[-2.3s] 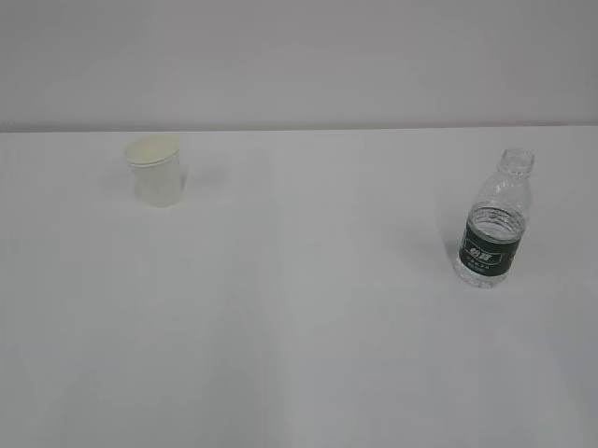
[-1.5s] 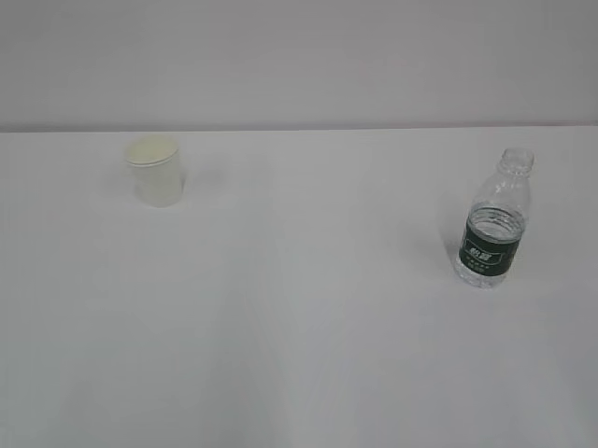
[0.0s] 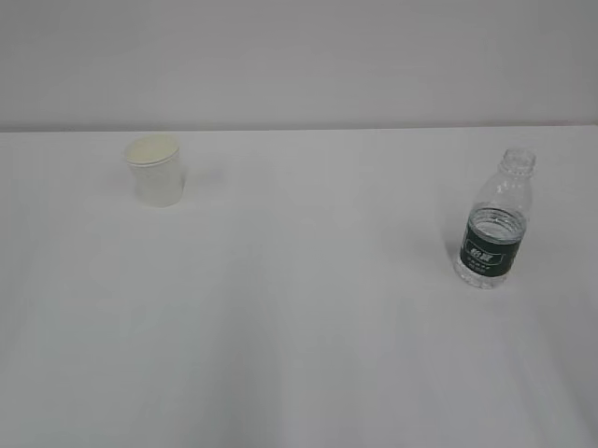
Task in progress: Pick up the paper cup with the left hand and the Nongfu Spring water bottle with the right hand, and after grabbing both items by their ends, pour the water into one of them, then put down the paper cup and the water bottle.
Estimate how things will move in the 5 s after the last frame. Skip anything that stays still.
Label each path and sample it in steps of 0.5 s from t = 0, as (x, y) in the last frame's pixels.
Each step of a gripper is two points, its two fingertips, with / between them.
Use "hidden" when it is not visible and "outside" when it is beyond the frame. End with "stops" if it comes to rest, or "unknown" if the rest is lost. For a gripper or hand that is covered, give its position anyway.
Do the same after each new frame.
robot's left gripper: outside outside outside (0, 168)/(42, 164) (23, 159)/(63, 156) (50, 201)/(88, 202) (71, 231)/(105, 235) stops
robot's right gripper: outside outside outside outside (573, 179)/outside (521, 250)/(567, 247) (490, 269)/(535, 266) (464, 261)/(518, 258) (461, 233)/(514, 231) (455, 235)/(507, 233) (453, 232)/(504, 230)

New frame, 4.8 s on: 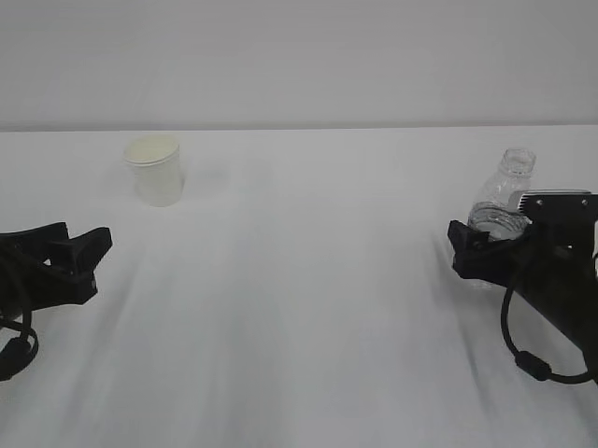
clear water bottle with green label: (495, 222) (495, 222) (500, 219) (491, 222) (497, 218) (509, 216) (519, 214) stops
robot's left gripper: (71, 231)/(106, 235) (71, 231)/(106, 235) (71, 231)/(106, 235) (72, 231)/(105, 235) (72, 230)/(105, 234) (72, 230)/(105, 234) (68, 208)/(113, 210) (108, 210)/(156, 213) (126, 198)/(172, 202) (117, 182)/(162, 184) (128, 172)/(171, 175)
robot's right gripper: (453, 230)/(504, 228) (454, 232)/(502, 230) (461, 232)/(496, 231) (457, 236)/(490, 229) (462, 232)/(496, 224) (480, 225)/(516, 217) (477, 231)/(513, 222) stops

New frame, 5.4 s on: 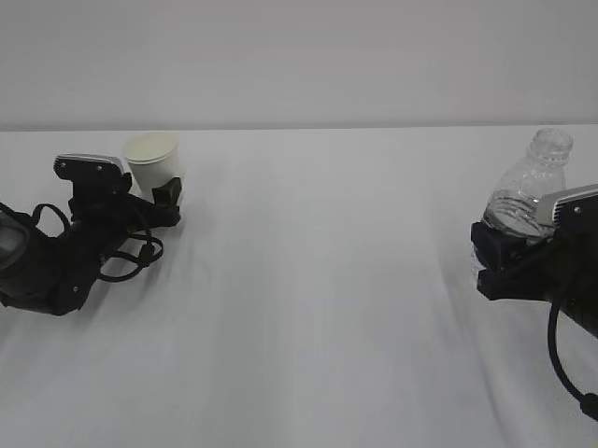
white paper cup: (155, 169) (155, 168) (155, 168) (155, 168) (155, 168) (155, 167) (155, 167) (153, 170) (174, 180) (237, 207) (304, 247)
clear water bottle with green label: (519, 214) (519, 214) (519, 214) (519, 214) (519, 214) (519, 214) (519, 214) (519, 214) (519, 214) (526, 197) (543, 172)
robot's left gripper: (137, 178)/(179, 181) (144, 163)/(185, 168) (144, 150)/(185, 155) (145, 153)/(186, 157) (146, 158)/(186, 162) (149, 159)/(183, 162) (151, 158)/(181, 161) (148, 165)/(178, 168) (165, 162)/(194, 172) (241, 195)/(262, 212) (313, 233)/(333, 256)
robot's right gripper: (476, 231)/(512, 222) (476, 231)/(512, 222) (476, 231)/(512, 222) (476, 231)/(512, 222) (476, 231)/(512, 222) (476, 231)/(512, 222) (476, 231)/(512, 222) (476, 231)/(512, 222) (476, 231)/(512, 222) (477, 214)/(514, 205) (495, 191)/(534, 180)

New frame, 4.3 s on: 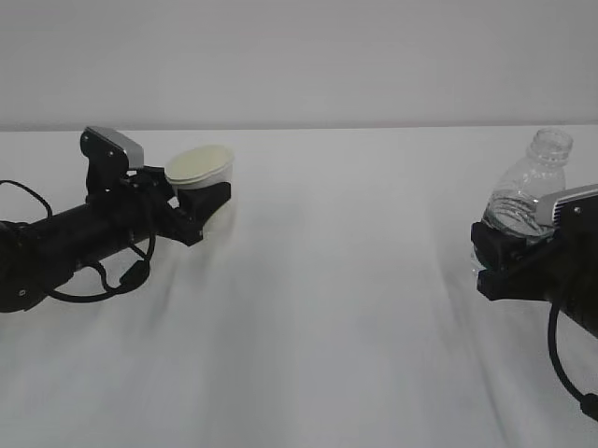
white paper cup: (202, 187) (282, 232) (332, 264) (351, 242) (407, 249) (408, 252) (415, 231) (436, 231) (446, 231) (448, 230) (462, 236)
clear water bottle with green label: (519, 214) (536, 176) (552, 169) (567, 164) (579, 170) (584, 146) (585, 148) (587, 159) (589, 164) (594, 167) (596, 169)
robot's left gripper: (207, 176)/(231, 190) (286, 218)/(306, 238) (335, 251)/(355, 275) (355, 229)/(374, 253) (412, 233)/(430, 265) (409, 241)/(428, 272) (418, 215)/(438, 247) (443, 230)/(465, 264) (446, 215)/(469, 248) (451, 212)/(474, 245) (450, 230)/(472, 262)
robot's right gripper: (476, 231)/(512, 222) (487, 194)/(526, 184) (502, 193)/(541, 183) (523, 190)/(564, 178) (541, 201)/(583, 185) (556, 178)/(596, 155) (562, 184)/outside (570, 189)/outside (578, 192)/outside (588, 193)/outside (592, 191)/outside

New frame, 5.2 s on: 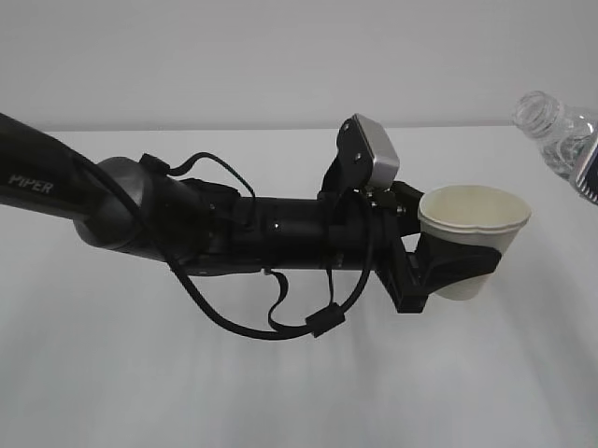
clear water bottle with green label: (596, 169) (596, 167) (596, 164) (596, 165) (596, 165) (596, 163) (596, 160) (596, 158) stops
robot's left gripper: (473, 223)/(496, 257) (484, 219)/(508, 253) (483, 219)/(507, 252) (483, 219)/(507, 252) (483, 222)/(508, 256) stops
robot's right gripper: (592, 191)/outside (596, 187)/outside outside outside outside outside outside stops

